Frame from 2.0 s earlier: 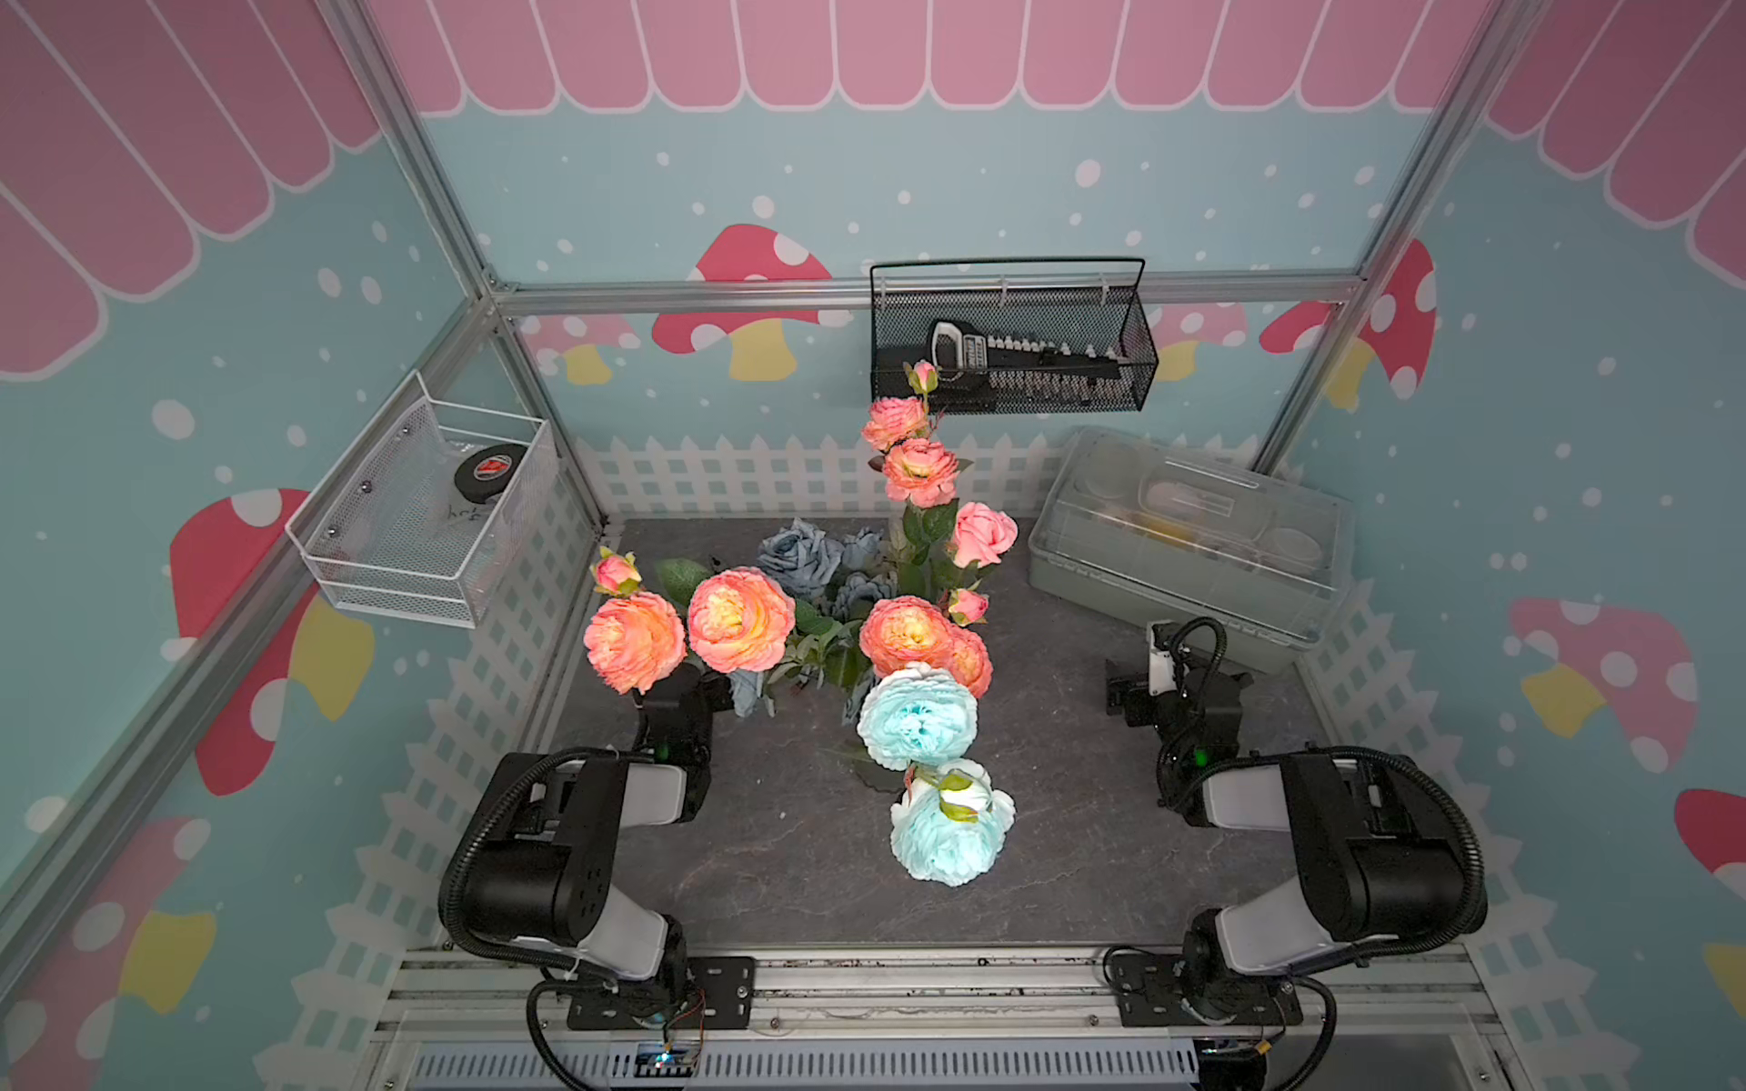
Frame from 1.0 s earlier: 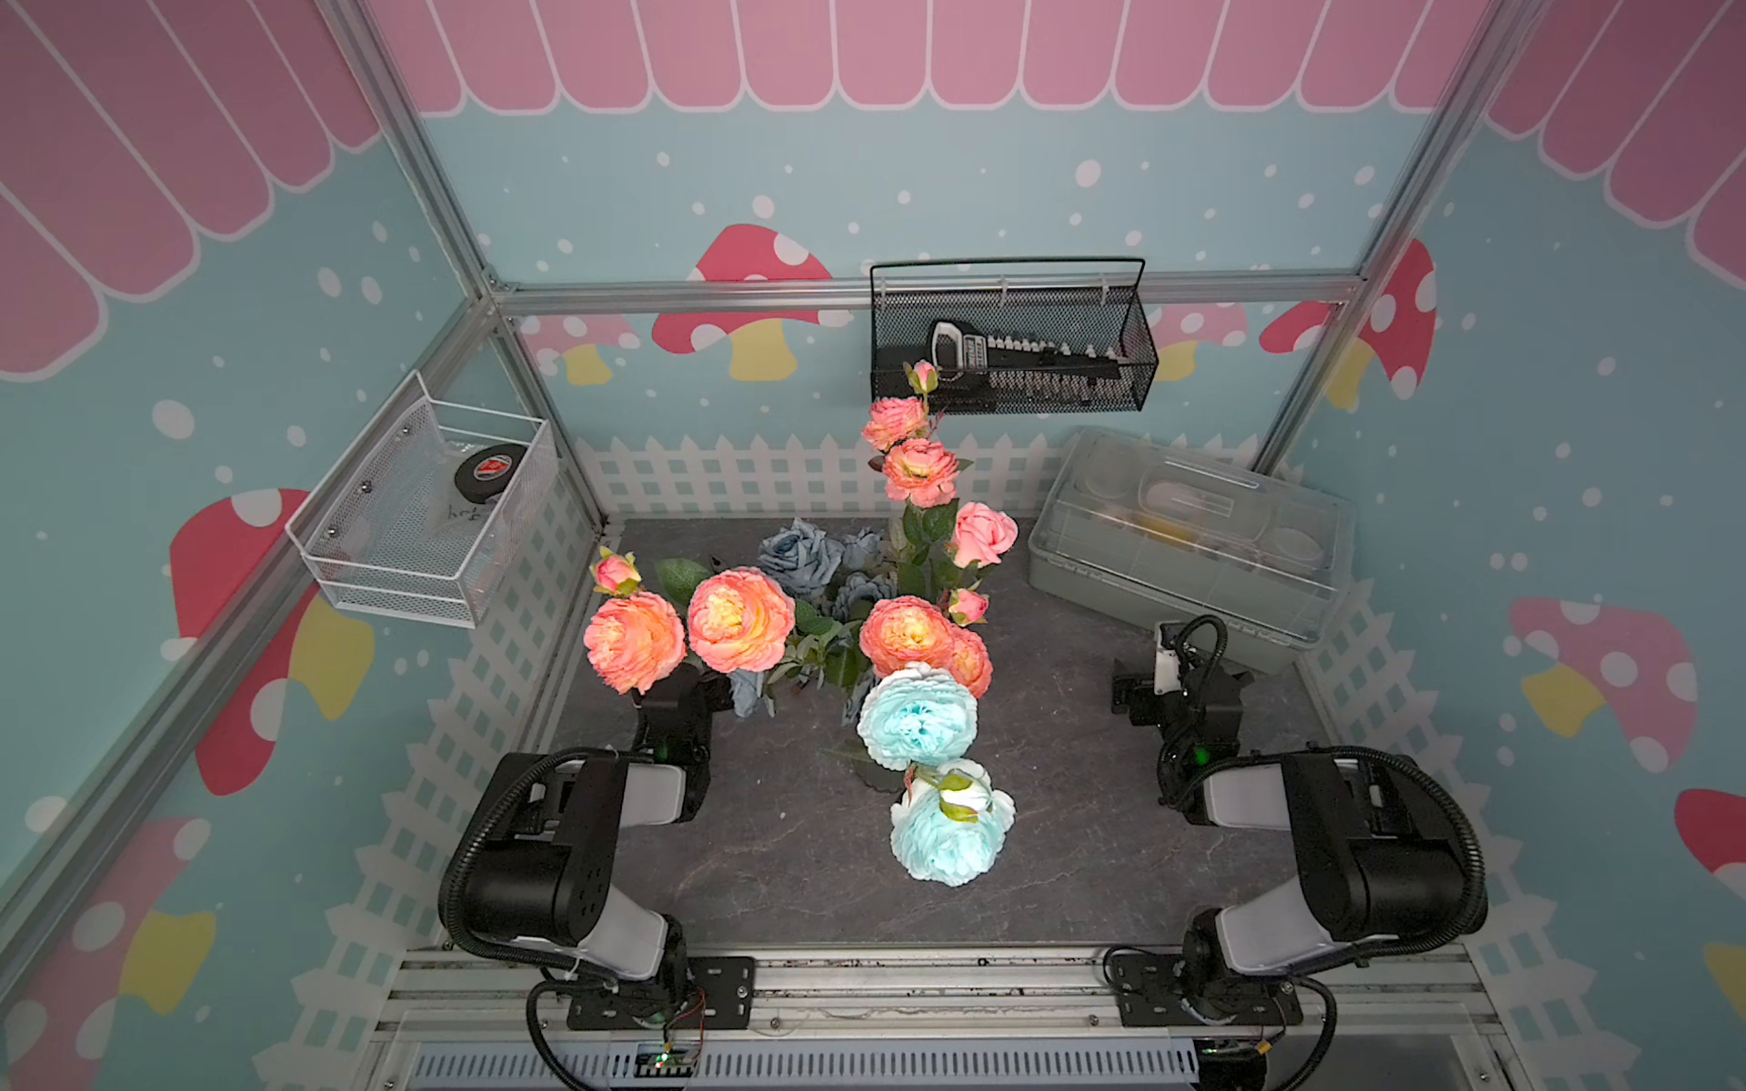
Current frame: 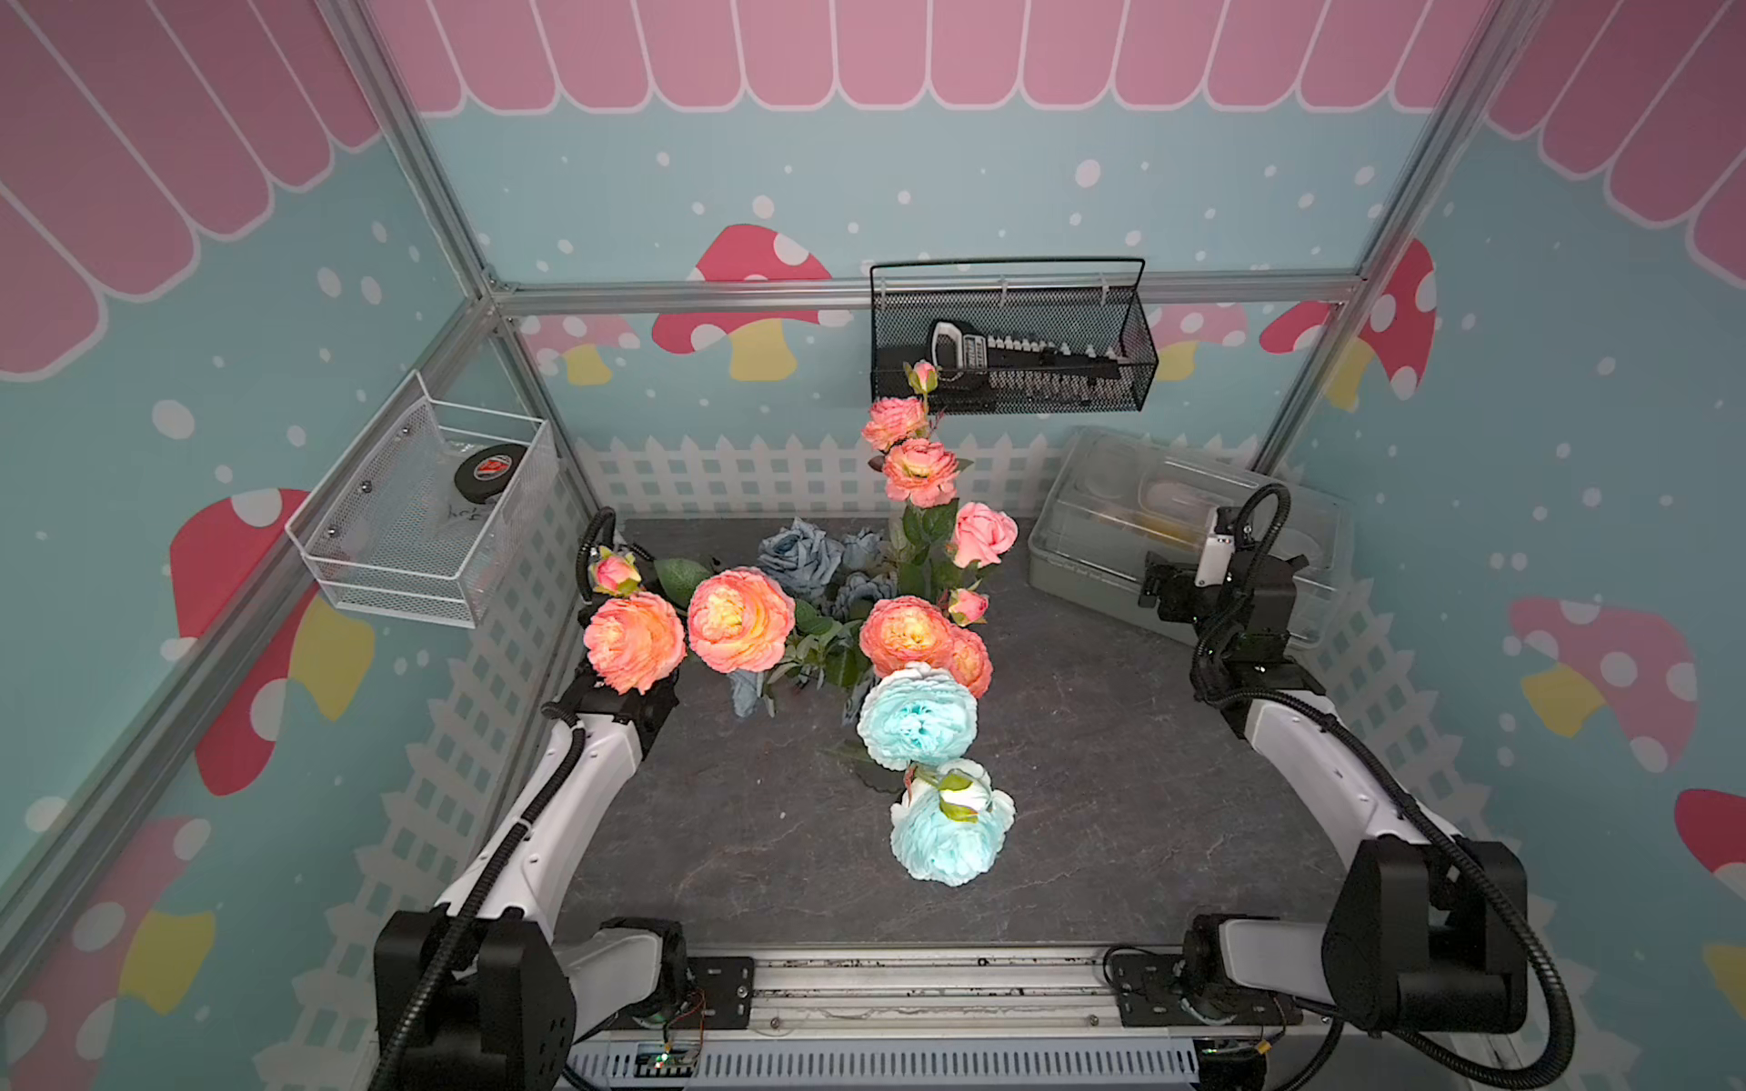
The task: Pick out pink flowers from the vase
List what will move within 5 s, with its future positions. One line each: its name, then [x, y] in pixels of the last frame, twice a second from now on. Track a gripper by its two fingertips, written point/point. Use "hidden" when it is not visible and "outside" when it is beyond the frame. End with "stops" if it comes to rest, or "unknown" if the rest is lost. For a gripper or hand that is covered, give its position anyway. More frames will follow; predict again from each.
pink peony stem with bud: [726, 630] [726, 630] [726, 630] [726, 630] [726, 630] [726, 627] [732, 613] [752, 605] [735, 588] [663, 554] [511, 501]
left gripper: [614, 600]/[677, 606] [692, 673]/[754, 683] [771, 746]/[831, 760] [807, 739]/[851, 773] [823, 708]/[854, 759] [827, 689]/[852, 731] [831, 682]/[846, 704] [836, 668]/[844, 679] [829, 653]/[838, 663] [801, 616]/[810, 628] [737, 554]/[748, 570]
right gripper: [1151, 556]/[1211, 551] [1104, 598]/[1161, 590] [1056, 641]/[1111, 628] [1037, 656]/[1091, 642] stops

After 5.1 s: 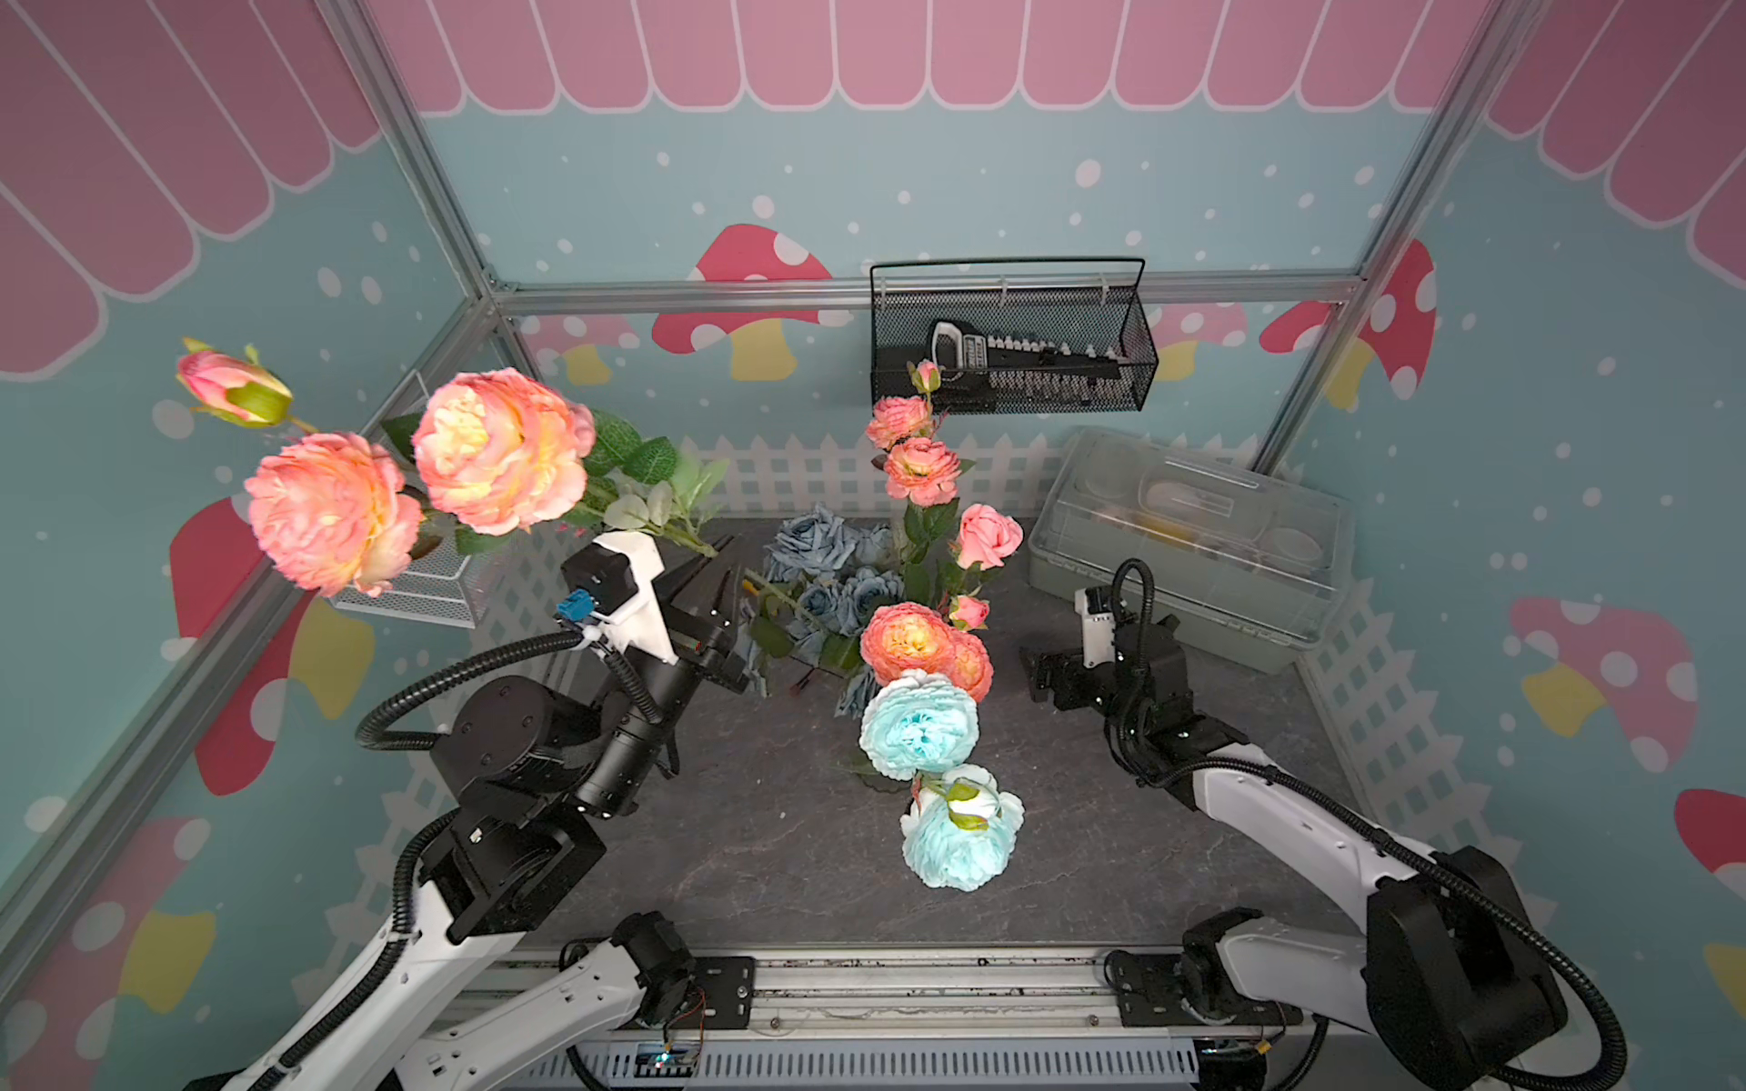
pink peony stem with bud: [491, 494] [415, 453] [271, 444] [202, 466] [282, 510] [435, 541] [477, 565] [502, 572] [473, 611] [525, 662] [586, 642]
left gripper: [728, 545]/[739, 562] [679, 506]/[691, 515] [551, 509]/[566, 515] [480, 536]/[496, 541] [521, 586]/[536, 592] [613, 630]/[629, 635] [642, 659]/[658, 665] [663, 671]/[686, 676] [648, 671]/[718, 672] [661, 676]/[745, 680] [687, 690]/[769, 706]
right gripper: [1023, 652]/[1078, 638] [991, 654]/[1043, 634] [963, 682]/[1003, 652] [938, 747]/[968, 699] [913, 813]/[943, 761] [841, 851]/[875, 792] [715, 827]/[757, 758] [716, 760]/[734, 737] [740, 747]/[751, 736] [833, 734]/[847, 723] [862, 775]/[876, 764]

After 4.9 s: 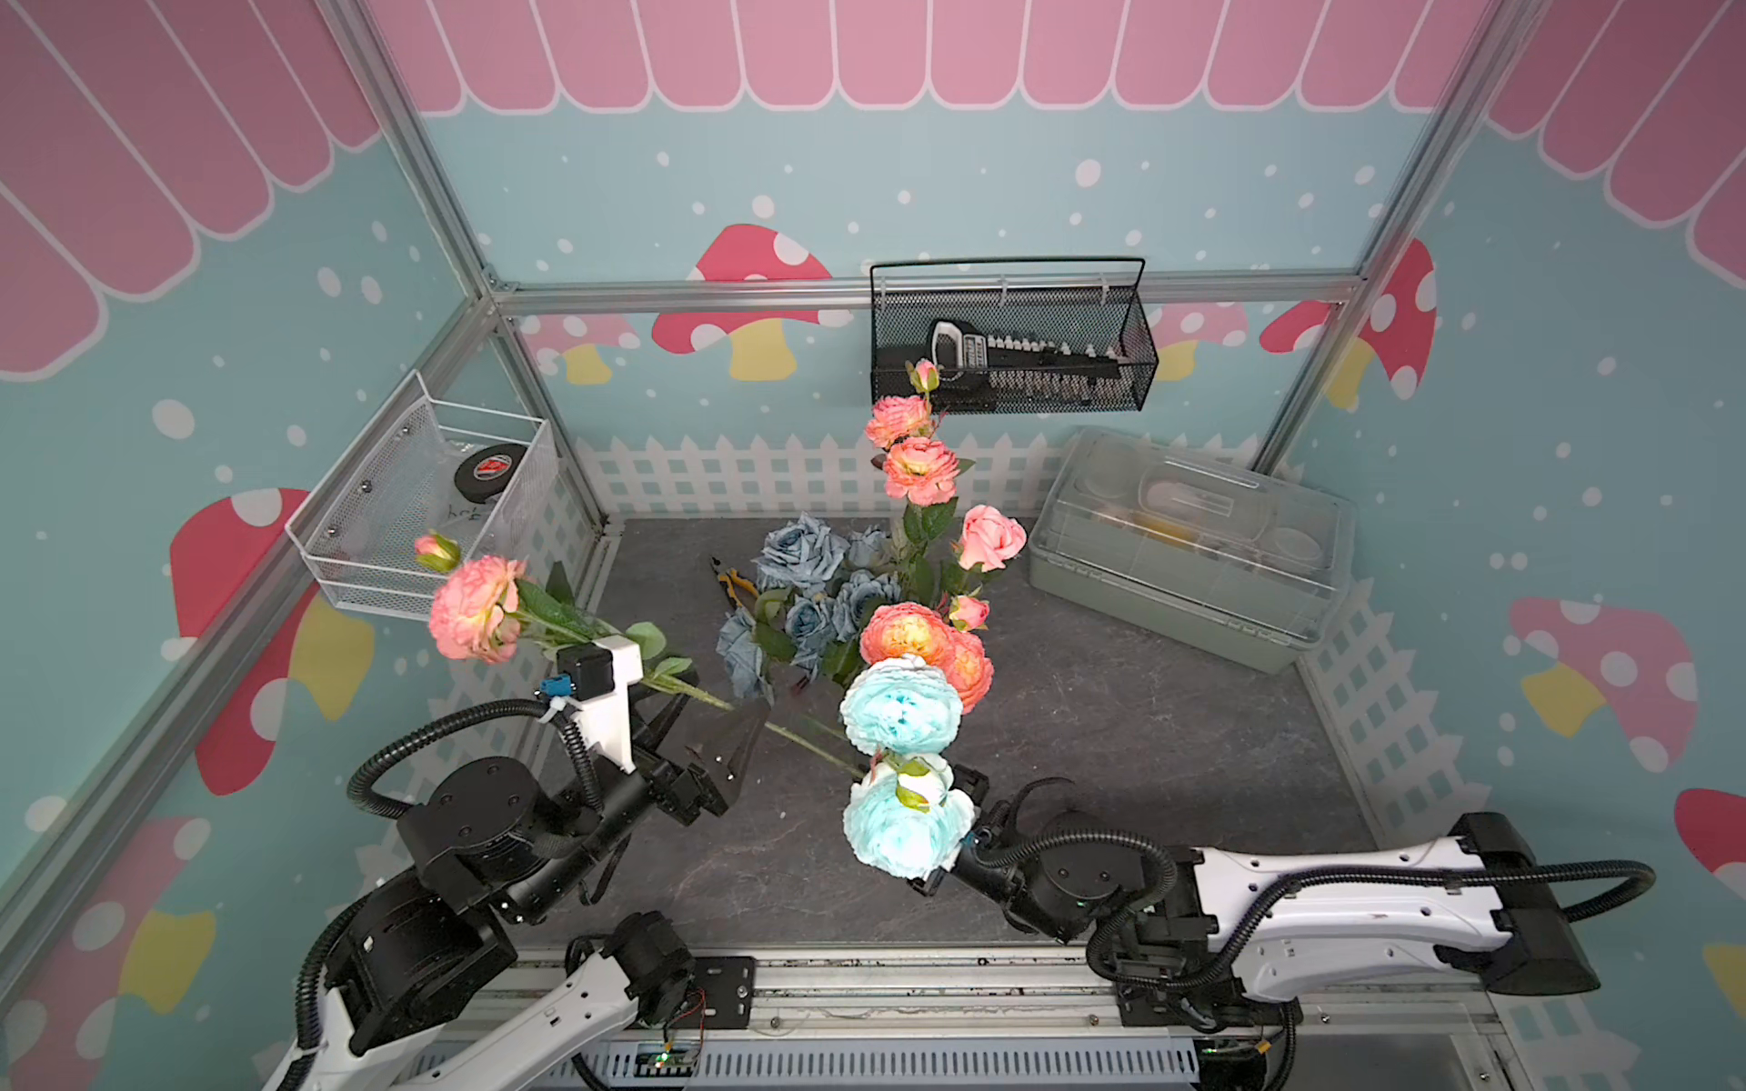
pink peony stem with bud: [567, 638] [709, 666] [646, 632] [583, 599] [547, 582] [623, 627] [691, 680] [763, 694] [764, 667] [628, 684] [586, 720]
left gripper: [685, 690]/[767, 704] [701, 690]/[780, 717] [729, 687]/[806, 719] [758, 684]/[831, 721] [780, 682]/[849, 725] [777, 686]/[840, 736] [790, 696]/[849, 757] [825, 709]/[876, 777] [821, 708]/[859, 766] [767, 707]/[796, 753] [747, 723]/[779, 768]
right gripper: [857, 772]/[870, 761] [900, 794]/[911, 780] [902, 778]/[913, 765] [904, 763]/[915, 751] [900, 756]/[911, 744] [873, 783]/[886, 770] [878, 800]/[891, 787] [905, 806]/[916, 792] [882, 812]/[893, 796] [849, 810]/[860, 794] [843, 821]/[854, 805]

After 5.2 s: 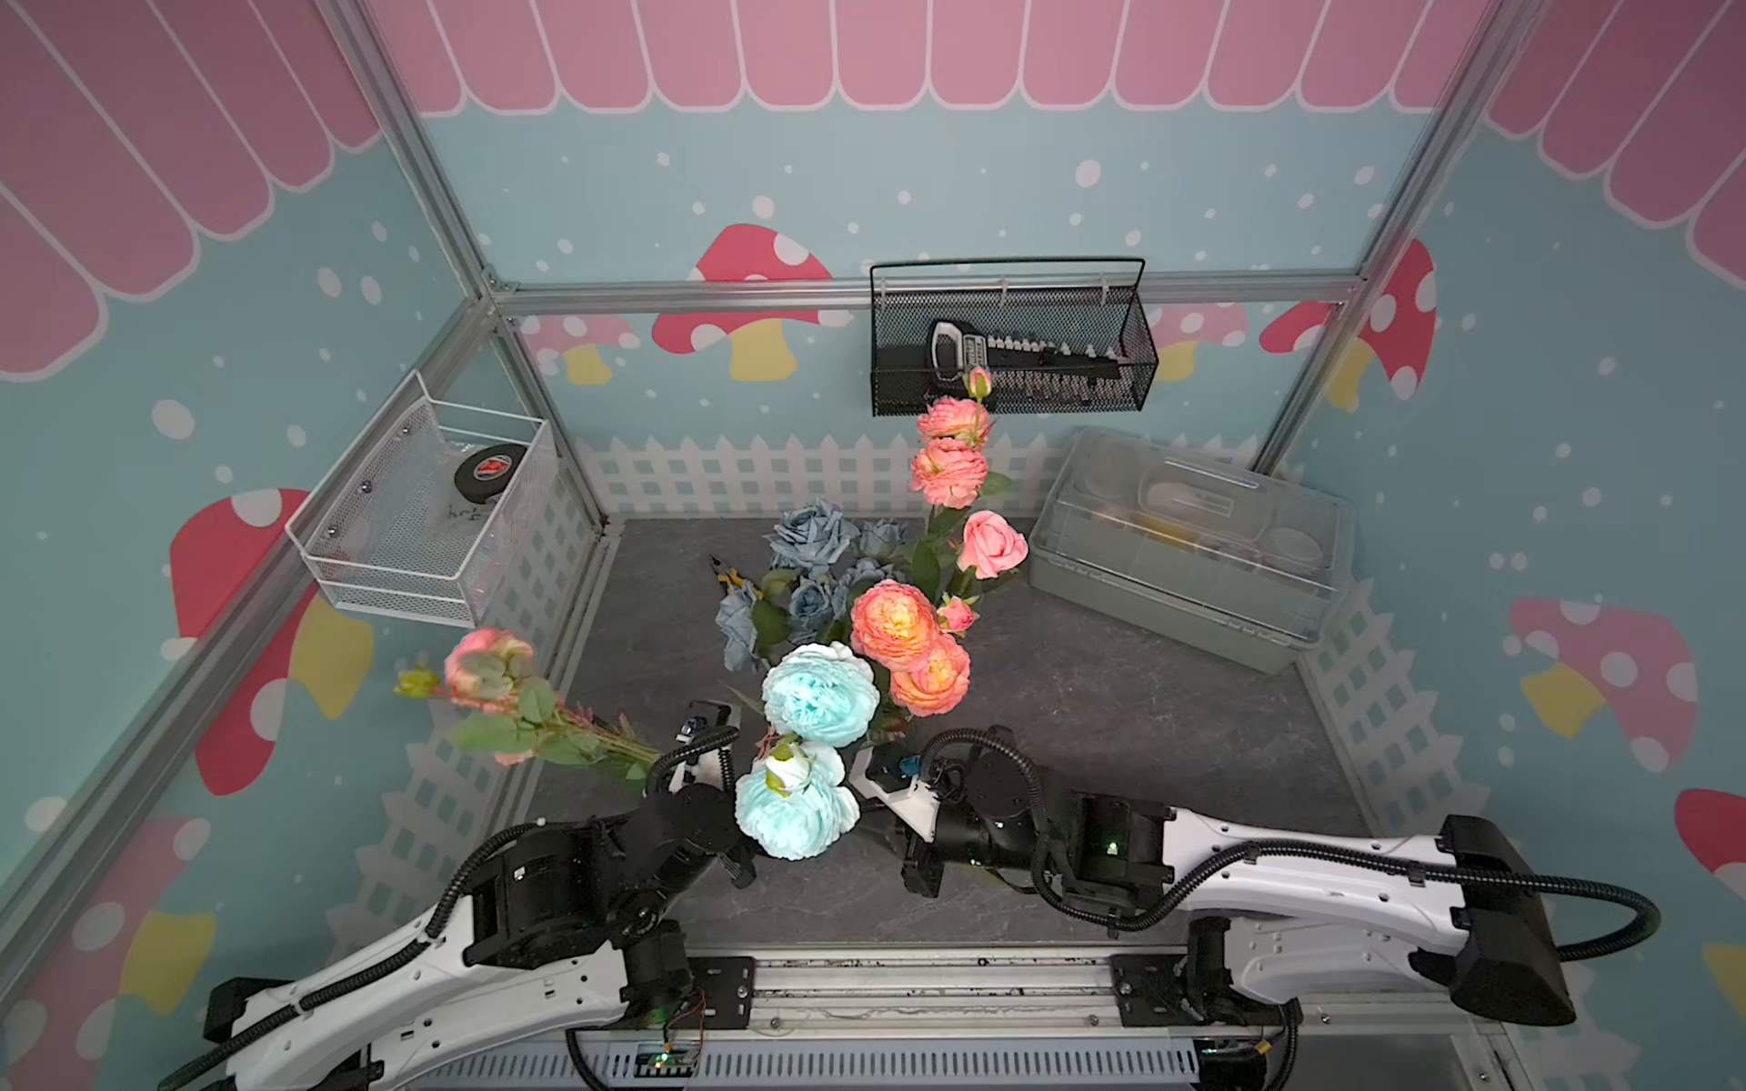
pink peony stem with bud: [578, 736] [675, 700] [746, 674] [719, 696] [721, 721] stops
coral pink peony stem: [906, 649] [898, 640] [892, 633] [893, 632] [895, 632] [895, 633] [895, 633] [895, 633] [893, 631] [870, 604] [864, 574]
glass vase with flowers: [878, 723] [878, 723] [878, 723] [878, 723] [878, 723] [878, 723] [878, 723] [878, 723] [876, 721] [889, 679] [907, 663]
left gripper: [742, 731]/[777, 777] [754, 731]/[800, 785] [764, 731]/[820, 792] [765, 730]/[828, 792] [799, 733]/[862, 788] [859, 738]/[919, 772] [830, 738]/[895, 768] [763, 738]/[832, 773] stops
right gripper: [843, 826]/[854, 810] [860, 789]/[872, 774] [871, 759]/[886, 745] [864, 770]/[884, 743] [865, 780]/[898, 727] [923, 756]/[970, 715] [939, 761]/[989, 720] [900, 780]/[944, 721] [868, 744]/[922, 692] [862, 682]/[928, 655] [872, 657]/[945, 642]

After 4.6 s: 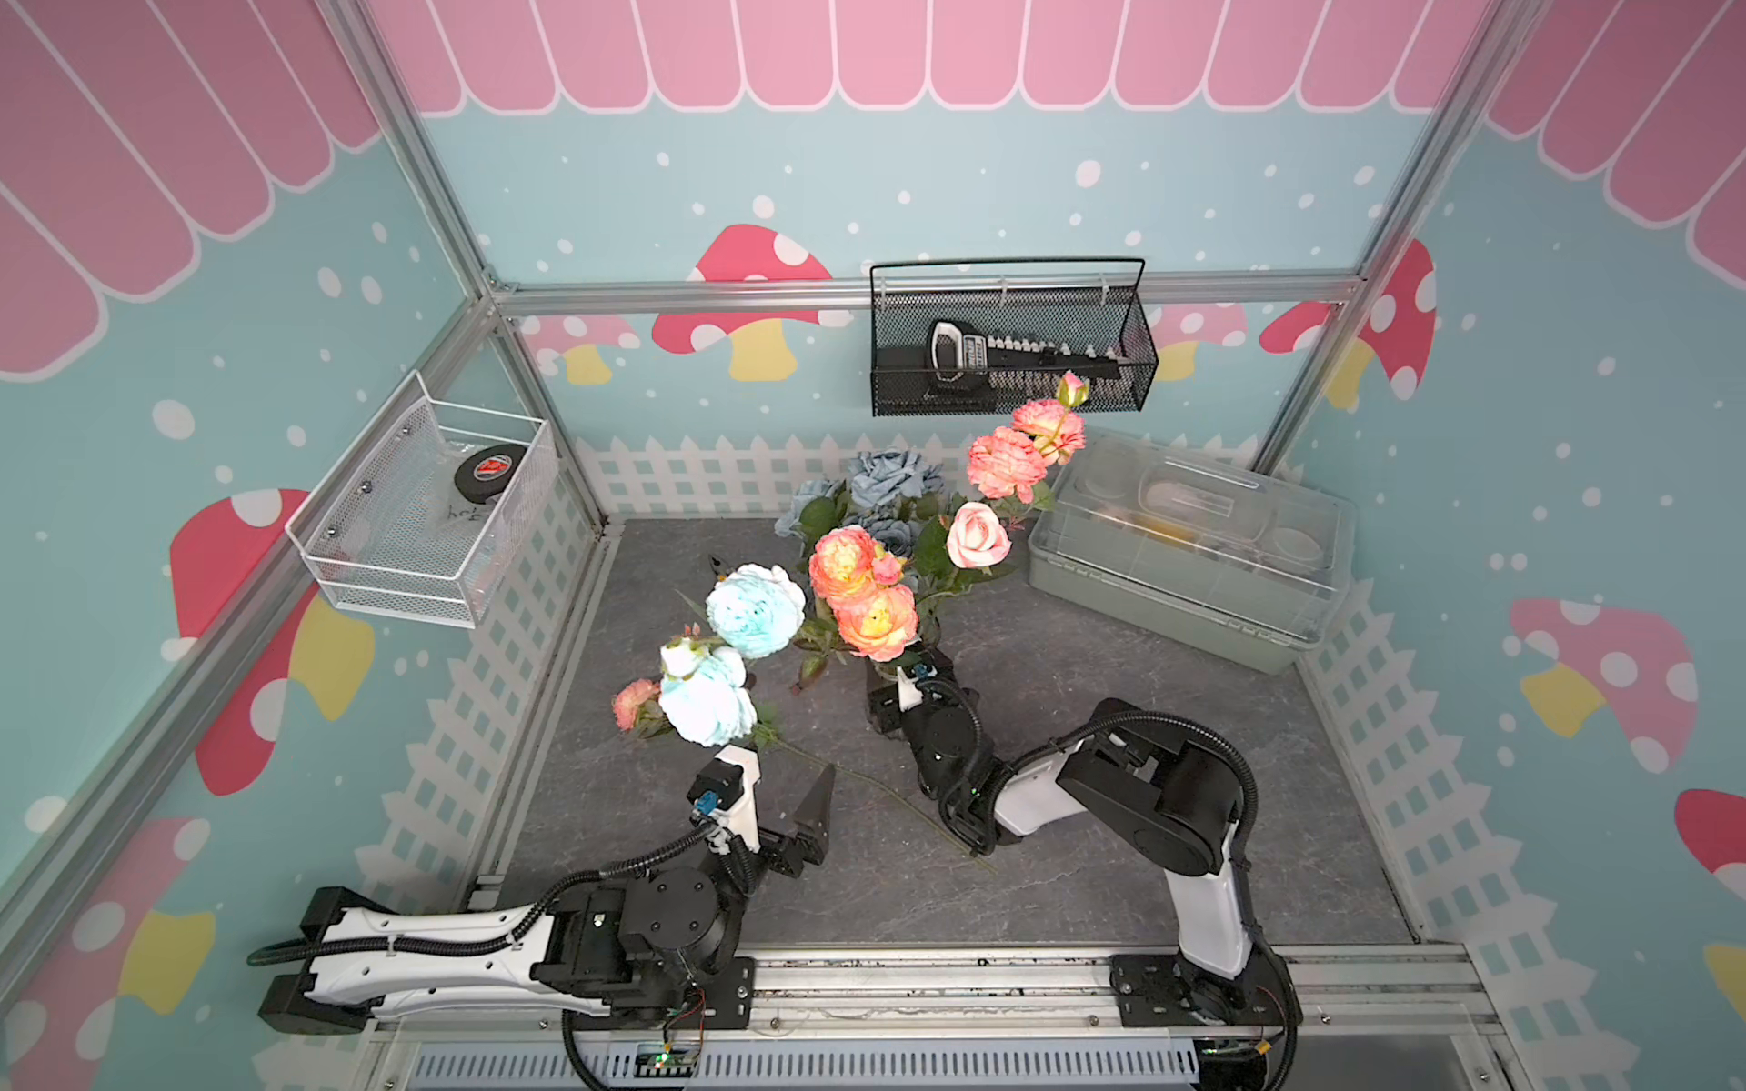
coral pink peony stem: [865, 597] [863, 569] [863, 546] [864, 547] [866, 547] [868, 548] [868, 548] [868, 548] [876, 543] [884, 537] [872, 515]
glass vase with flowers: [892, 668] [910, 662] [925, 658] stops
left gripper: [764, 745]/[832, 764] [768, 746]/[837, 765] [780, 739]/[846, 759] [817, 695]/[872, 724] [854, 651]/[898, 688] [878, 611]/[914, 655] [870, 595]/[908, 630] [868, 586]/[906, 622] [879, 586]/[904, 612] [889, 586]/[903, 603] [872, 563]/[886, 577]
right gripper: [862, 668]/[930, 646] [874, 655]/[948, 640] [893, 649]/[971, 640] [938, 674]/[1008, 665] [984, 700]/[1045, 690] [1026, 723]/[1080, 712] [1029, 726]/[1083, 715] stops

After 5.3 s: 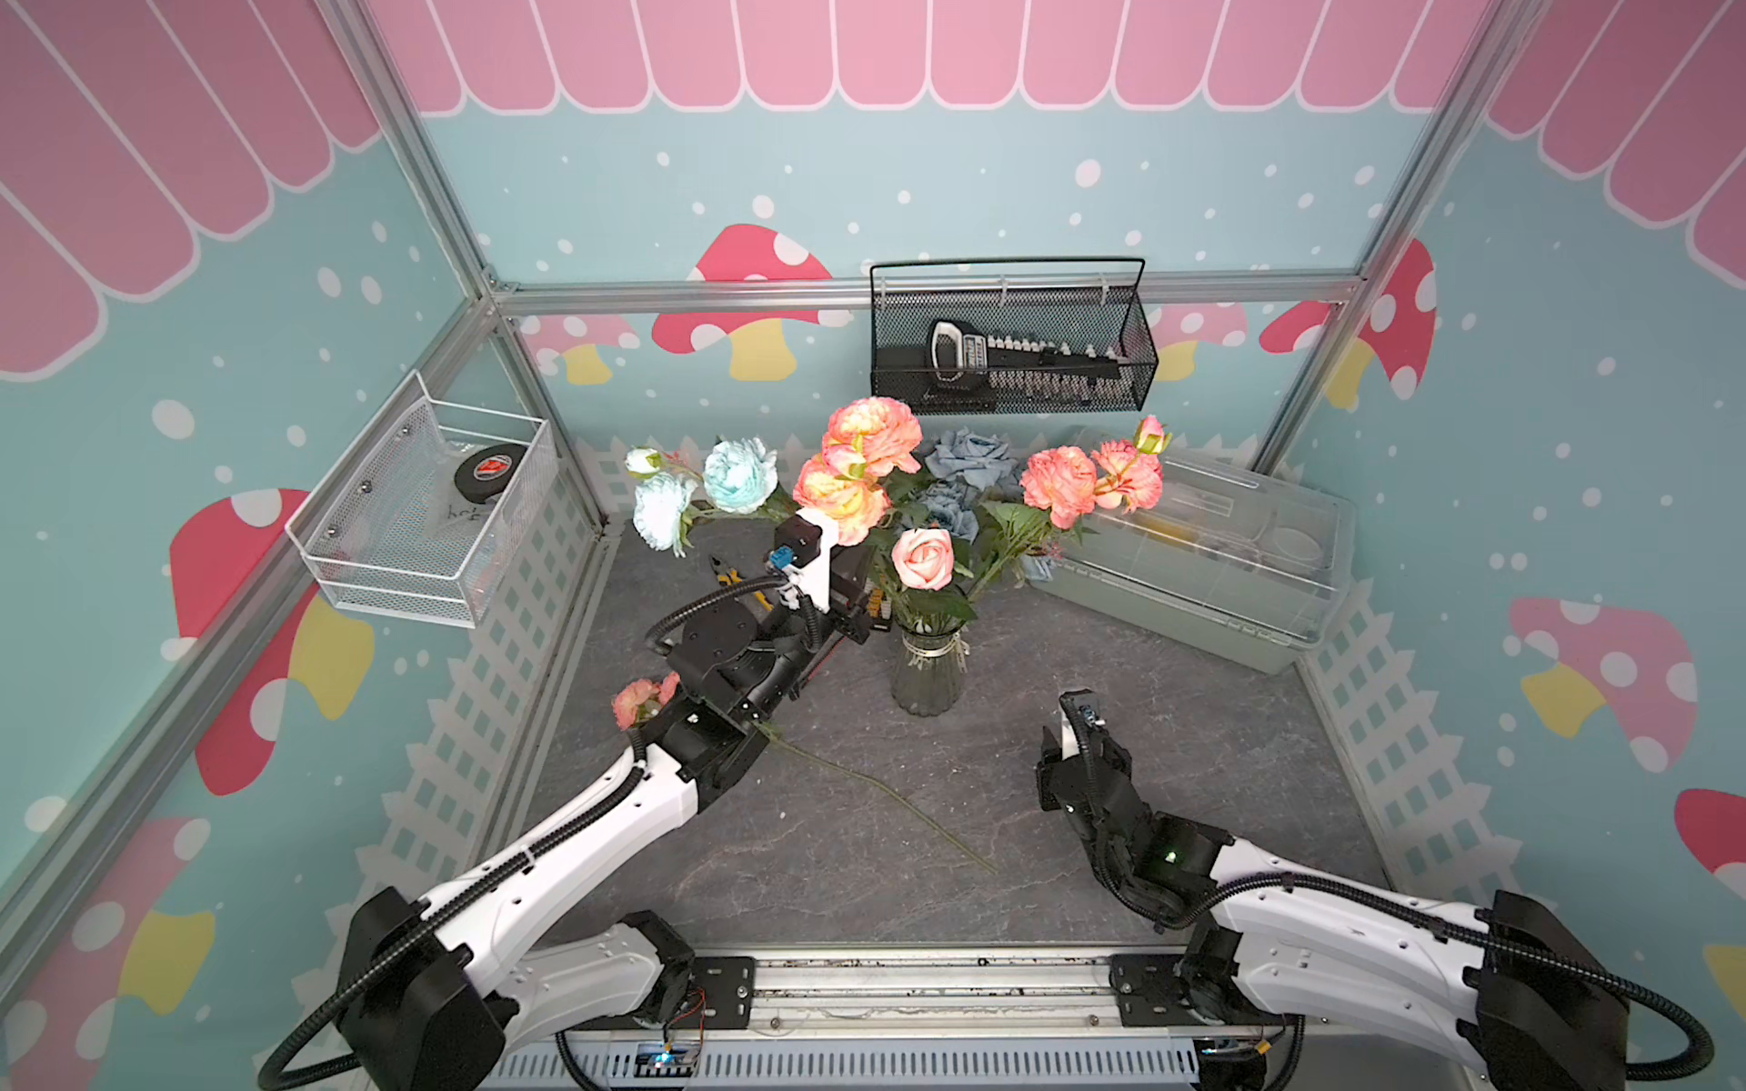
coral pink peony stem: [865, 502] [722, 485] [633, 576] [674, 675] [705, 681] [736, 660] [756, 670] [760, 705] stops
left gripper: [862, 548]/[876, 562] [763, 538]/[777, 547] [699, 619]/[715, 624] [723, 693]/[739, 698] [752, 695]/[768, 700] [757, 690]/[791, 684] [753, 686]/[805, 678] [748, 685]/[809, 686] [793, 672]/[856, 698] [922, 690]/[963, 745] [938, 641]/[977, 674]
right gripper: [1045, 728]/[1099, 715] [1021, 729]/[1076, 711] [975, 738]/[1030, 711] [938, 766]/[992, 724] [886, 786]/[936, 731] [866, 771]/[895, 736] [863, 765]/[889, 740] [851, 775]/[894, 742] [894, 780]/[943, 731] [982, 728]/[1037, 704] [1042, 709]/[1105, 693]

